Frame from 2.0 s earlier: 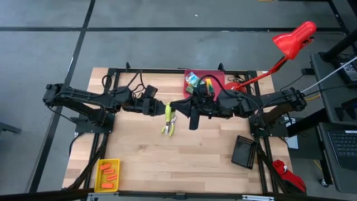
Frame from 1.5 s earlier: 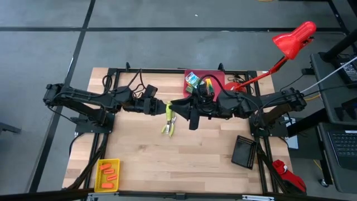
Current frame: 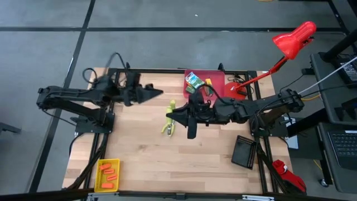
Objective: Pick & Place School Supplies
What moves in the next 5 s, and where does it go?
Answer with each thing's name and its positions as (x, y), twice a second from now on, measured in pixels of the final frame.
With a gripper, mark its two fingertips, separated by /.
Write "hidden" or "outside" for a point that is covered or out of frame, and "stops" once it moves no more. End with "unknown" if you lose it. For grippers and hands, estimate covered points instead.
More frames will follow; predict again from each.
large pliers with lime-green handles: (171, 118) hidden hidden hidden hidden hidden hidden hidden (240, 148) stops
robot's left gripper: (164, 93)/(161, 94) (149, 87)/(148, 89) (158, 97)/(158, 99) (166, 102)/(166, 104) (166, 99)/(166, 101) (166, 98)/(165, 99) (166, 97)/(165, 98) (165, 98)/(166, 100) (156, 124)/(160, 127) (161, 126)/(165, 130) (163, 126)/(167, 130)
robot's right gripper: (166, 115)/(167, 113) (194, 135)/(195, 133) (215, 154)/(216, 153) (231, 147)/(233, 147) (242, 147)/(244, 146) (239, 145)/(241, 145) (234, 145)/(238, 143) (218, 135)/(221, 133) (207, 133)/(209, 130) (208, 130)/(210, 128) (208, 129)/(210, 127)

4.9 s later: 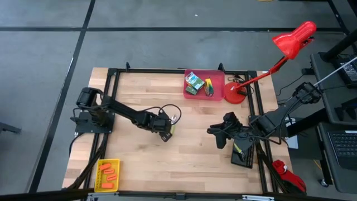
small pliers with lime-green handles: (170, 126) (172, 124) (194, 114) (199, 102) (199, 101) (199, 103) (199, 105) (204, 110) (212, 117) (231, 139) (239, 148)
robot's left gripper: (163, 126)/(167, 130) (165, 126)/(165, 126) (189, 118)/(190, 119) (197, 108)/(197, 108) (198, 108)/(198, 108) (198, 111)/(198, 111) (198, 111)/(198, 112) (197, 114)/(197, 115) (183, 137)/(183, 140) (174, 130)/(175, 133) (174, 131)/(175, 135)
robot's right gripper: (208, 129)/(210, 127) (208, 129)/(210, 127) (203, 130)/(205, 128) (199, 123)/(199, 121) (197, 118)/(197, 117) (196, 113)/(197, 112) (192, 112)/(193, 111) (192, 112)/(192, 111) (199, 117)/(199, 116) (230, 153)/(231, 152) (241, 163)/(242, 162)

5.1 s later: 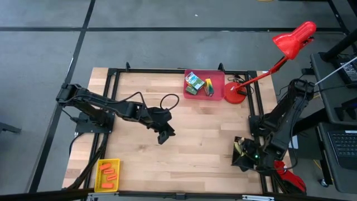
small pliers with lime-green handles: (240, 149) (235, 156) stops
robot's left gripper: (174, 131)/(175, 135) (174, 131)/(175, 134) (170, 118)/(171, 121) (164, 112)/(164, 114) (164, 112)/(163, 118) (164, 105)/(164, 114) (156, 96)/(156, 98) (131, 87)/(131, 93) (134, 98)/(134, 104) (142, 104)/(143, 109) (145, 116)/(144, 122)
robot's right gripper: (242, 164)/(243, 163) (225, 157)/(228, 156) (215, 134)/(215, 132) (201, 125)/(202, 119) (190, 119)/(190, 114) (188, 113)/(188, 110) (190, 110)/(190, 104) (210, 101)/(211, 94) (222, 99)/(221, 92) (221, 108)/(221, 100) (222, 114)/(222, 107)

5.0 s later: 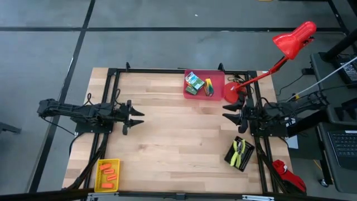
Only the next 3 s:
robot's right gripper: (222, 114)/(222, 107) (224, 124)/(223, 117) (223, 120)/(222, 113) stops

